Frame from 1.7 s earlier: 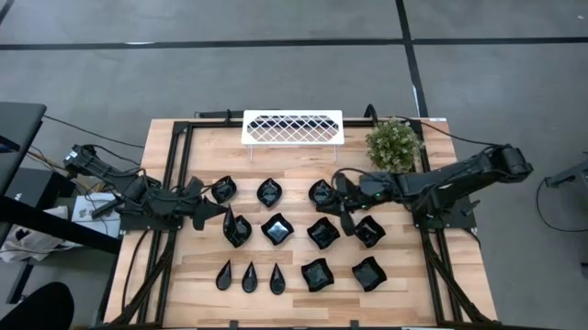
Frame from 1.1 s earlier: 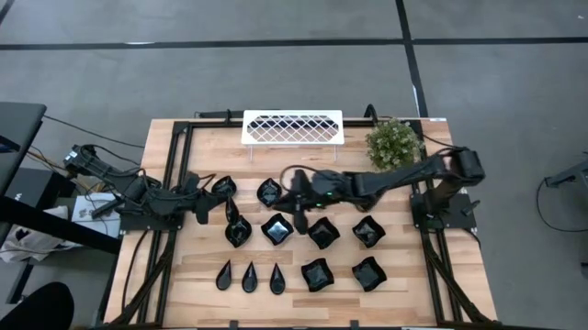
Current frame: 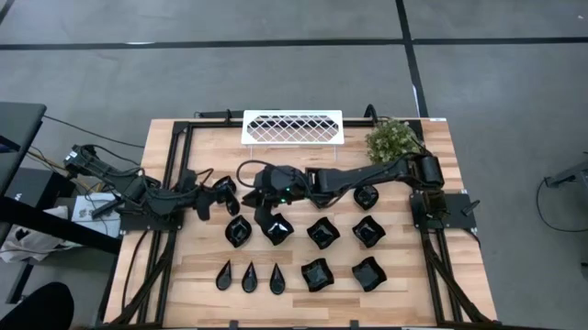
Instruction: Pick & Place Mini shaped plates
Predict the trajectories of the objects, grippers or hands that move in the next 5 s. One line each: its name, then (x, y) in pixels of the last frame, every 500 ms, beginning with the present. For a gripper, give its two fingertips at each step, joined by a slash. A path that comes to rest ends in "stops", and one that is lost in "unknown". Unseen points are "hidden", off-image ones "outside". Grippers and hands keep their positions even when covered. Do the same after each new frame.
black teardrop mini plate: (231, 203) (232, 201) (232, 200) (232, 200) (233, 200) (236, 199) (238, 198) (240, 198) (240, 197) stops
robot's left gripper: (227, 191)/(227, 191) (226, 188)/(227, 188) (226, 187)/(226, 187) (227, 189)/(227, 189) (226, 187)/(226, 188) (230, 185)/(230, 186) (232, 188)/(232, 188) (232, 188)/(232, 188) (233, 189)/(233, 189) (232, 191)/(232, 191) (227, 203)/(227, 203)
robot's right gripper: (241, 204)/(241, 200) (237, 197)/(238, 194) (235, 192)/(237, 189) (240, 200)/(241, 197) (238, 199)/(239, 196) (239, 196)/(241, 193) (241, 194)/(243, 191) (242, 194)/(242, 194) (242, 195)/(242, 195) (243, 194)/(243, 194) (244, 189)/(244, 189)

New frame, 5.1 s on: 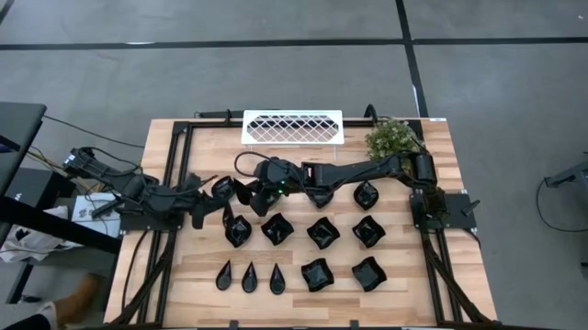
black teardrop mini plate: (243, 193) (243, 192) (241, 183) (240, 175) (242, 163) (248, 145) (254, 126) (261, 120) (261, 121) (261, 124) (259, 128)
black teardrop mini plate: (228, 217) (217, 226) (213, 231) (209, 236) (207, 237) (209, 235) stops
robot's left gripper: (226, 205)/(226, 205) (216, 215)/(216, 215) (212, 218)/(212, 218) (207, 227)/(207, 227) (208, 225)/(208, 225) (209, 223)/(209, 223) (209, 223)/(209, 223) (213, 222)/(213, 222) (219, 203)/(219, 203) (219, 196)/(219, 196) (219, 194)/(219, 194)
robot's right gripper: (244, 187)/(244, 187) (243, 185)/(243, 185) (244, 176)/(244, 176) (243, 168)/(243, 168) (244, 160)/(244, 160) (252, 139)/(252, 139) (259, 124)/(259, 124) (264, 118)/(264, 118) (265, 120)/(265, 120) (265, 121)/(265, 121) (262, 128)/(262, 128)

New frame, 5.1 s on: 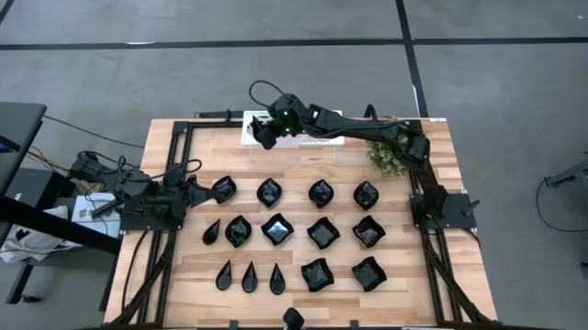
robot's left gripper: (219, 194)/(219, 194) (219, 192)/(219, 193) (219, 192)/(219, 193) (219, 196)/(219, 197) (219, 196)/(219, 197) (221, 198)/(221, 199) (224, 200)/(224, 201) (224, 200)/(224, 201) (224, 200)/(224, 200) (227, 210)/(227, 210) (223, 223)/(223, 223)
robot's right gripper: (260, 127)/(260, 127) (262, 127)/(263, 126) (263, 126)/(263, 125) (256, 117)/(256, 117) (268, 143)/(268, 143) (263, 132)/(263, 132) (264, 129)/(264, 129) (264, 138)/(264, 138) (263, 136)/(263, 136) (268, 125)/(268, 125) (319, 127)/(319, 127)

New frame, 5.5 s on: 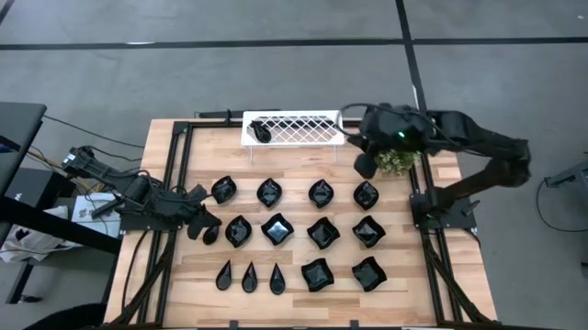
robot's left gripper: (221, 224)/(221, 224) (215, 229)/(215, 229) (203, 233)/(203, 233) (203, 231)/(203, 232) (204, 224)/(210, 227) (206, 223)/(211, 226) (207, 224)/(212, 227) (206, 225)/(211, 228) (207, 224)/(212, 226) stops
robot's right gripper: (349, 141)/(350, 141) (360, 164)/(360, 164) (363, 174)/(363, 174) (363, 174)/(363, 174) (363, 174)/(363, 174) (363, 174)/(363, 174) (366, 180)/(366, 180) (385, 182)/(385, 182) stops

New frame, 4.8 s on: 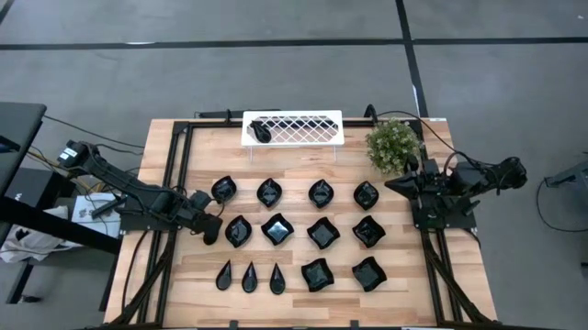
black teardrop mini plate: (211, 233) (212, 233) (212, 233) (213, 234) (215, 235) (217, 237) (233, 200) (249, 163) (259, 139) (260, 134) (260, 129)
robot's left gripper: (210, 221)/(215, 224) (211, 222)/(214, 223) (213, 223)/(213, 223) (213, 223)/(213, 223) (212, 226)/(212, 226) (219, 226)/(219, 226) (232, 196)/(232, 196) (239, 154)/(239, 154) (259, 123)/(259, 123) (257, 121)/(257, 121) (251, 123)/(251, 123)

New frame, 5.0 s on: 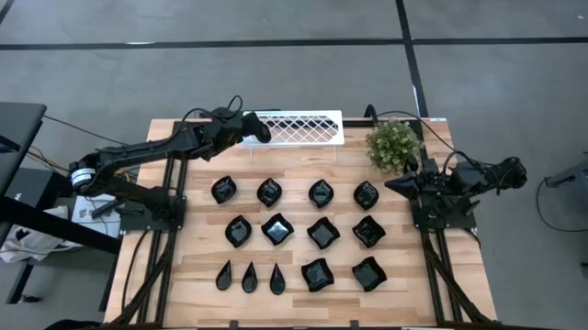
robot's left gripper: (251, 123)/(251, 123) (253, 119)/(253, 119) (255, 123)/(255, 123) (253, 124)/(253, 124) (253, 124)/(253, 124) (253, 125)/(253, 125) (253, 125)/(255, 124) (254, 126)/(257, 126) (263, 143)/(266, 143) (271, 184)/(274, 185) (249, 222)/(252, 223)

